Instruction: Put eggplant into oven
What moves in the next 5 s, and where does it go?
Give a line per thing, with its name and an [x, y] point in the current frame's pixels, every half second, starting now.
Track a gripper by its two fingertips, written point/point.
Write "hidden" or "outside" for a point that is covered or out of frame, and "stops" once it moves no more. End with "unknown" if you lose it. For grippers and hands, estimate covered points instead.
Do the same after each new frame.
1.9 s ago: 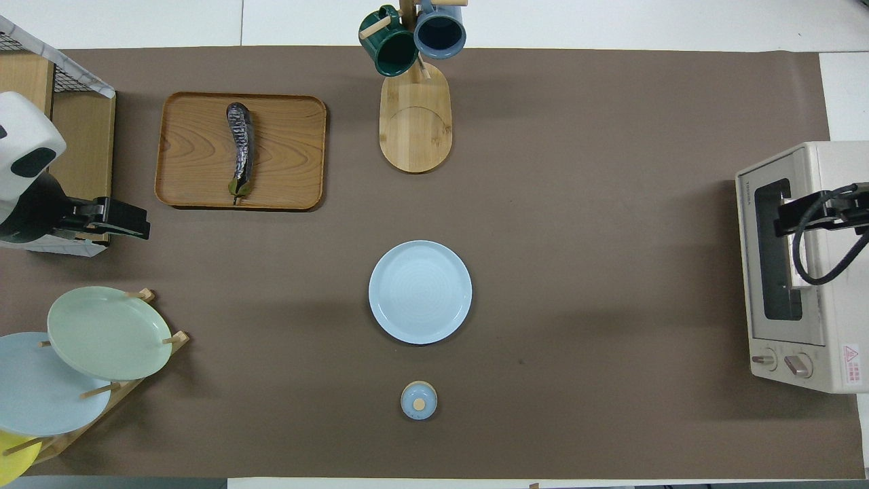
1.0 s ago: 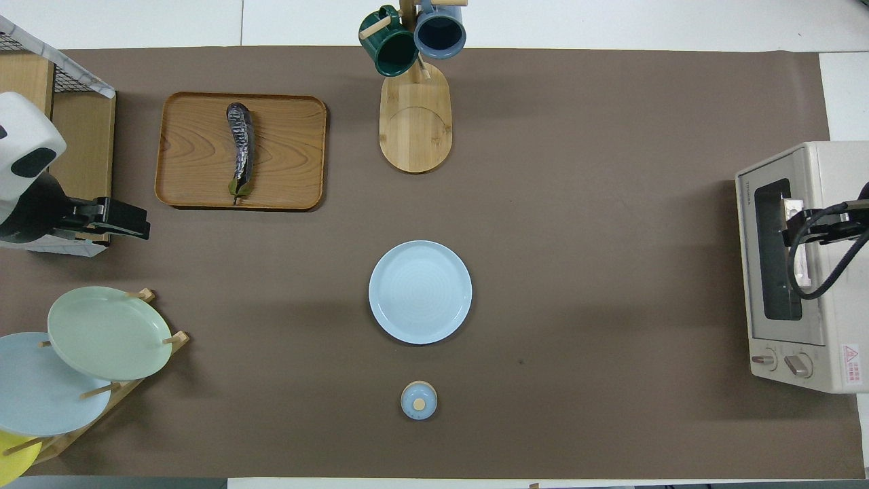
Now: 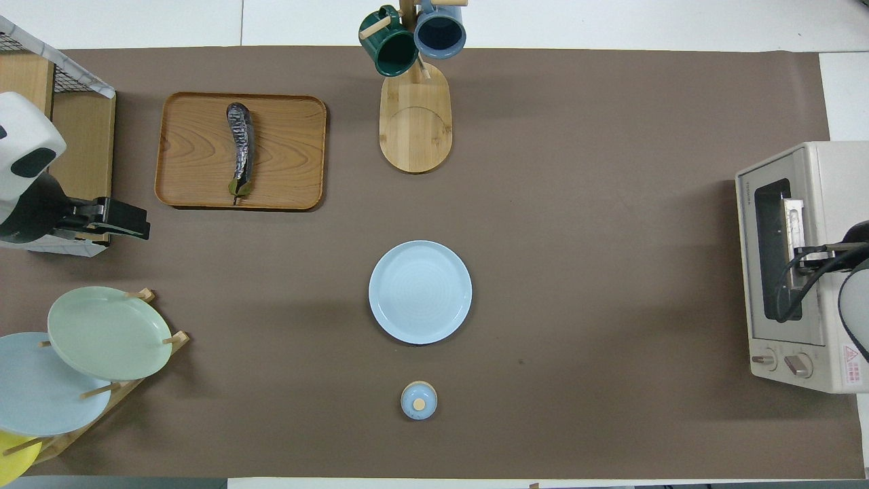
dark purple eggplant: [242, 149] [242, 149] [242, 149] [242, 149] [242, 149] [242, 149] [236, 140] [300, 177] [406, 272] [423, 291] [434, 294]
toaster oven door: [779, 247] [773, 247] [723, 252] [706, 255] stops
robot's left gripper: [140, 228]/[70, 229] [144, 226]/[73, 226] [187, 195]/[123, 193] [248, 155]/[196, 153] [263, 147]/[217, 143] [262, 158]/[227, 154] [243, 143]/[230, 142] [317, 181]/[302, 181] [414, 278]/[400, 278] [426, 295]/[410, 295] [365, 233]/[311, 233]
robot's right gripper: [804, 267]/[803, 267] [766, 267]/[766, 267] [678, 260]/[678, 260] [650, 261]/[650, 261] [645, 253]/[644, 253] [780, 251]/[762, 248] [777, 252]/[756, 249] [791, 266]/[731, 260] [789, 268]/[728, 262] [773, 273]/[718, 269] [730, 267]/[675, 268]

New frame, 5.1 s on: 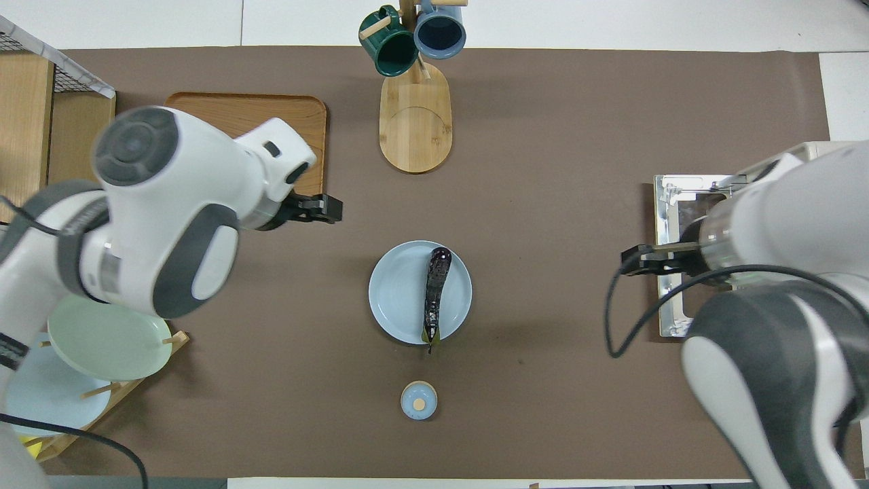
dark purple eggplant: [436, 293] hidden [434, 292] [434, 292] [451, 294] [477, 297] hidden hidden hidden hidden hidden
light blue plate: [421, 292] [421, 292] [421, 292] [421, 292] [438, 294] [464, 296] hidden [801, 255] [796, 257] [788, 260] [787, 261]
robot's left gripper: [328, 213]/[273, 213] [194, 184]/[130, 186] [166, 210]/[96, 212] [169, 217]/[99, 218] [174, 222]/[104, 221] [175, 231]/[104, 230] [157, 229]/[84, 231] stops
robot's right gripper: [691, 266]/[636, 268] [451, 272]/[405, 275] [407, 291]/[368, 296] [399, 312]/[363, 318] [387, 319]/[382, 320] [459, 283]/[458, 283] [655, 258]/[653, 258] [757, 267]/[755, 268] [751, 271]/[746, 273] [745, 259]/[721, 266] [654, 249]/[654, 249]

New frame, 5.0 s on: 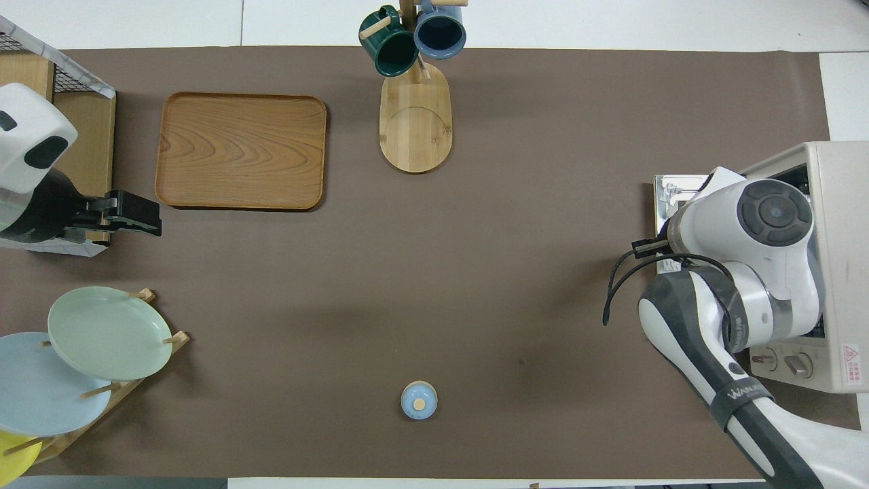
light blue plate: [787, 261] [787, 261] [787, 261] [787, 261] [787, 261] [787, 261] [806, 261] [819, 261] stops
toaster oven door: [705, 255] [705, 255] [705, 255] [705, 255] [705, 255] [706, 255] [758, 248] [778, 247] stops
robot's right gripper: [655, 247]/[655, 247] [653, 250]/[653, 250] [651, 250]/[650, 251] [644, 248]/[644, 248] [646, 253]/[644, 253] [653, 256]/[652, 257] [745, 249]/[742, 250] [852, 245]/[844, 248] outside/[866, 233] outside/[798, 220] outside/[801, 227]

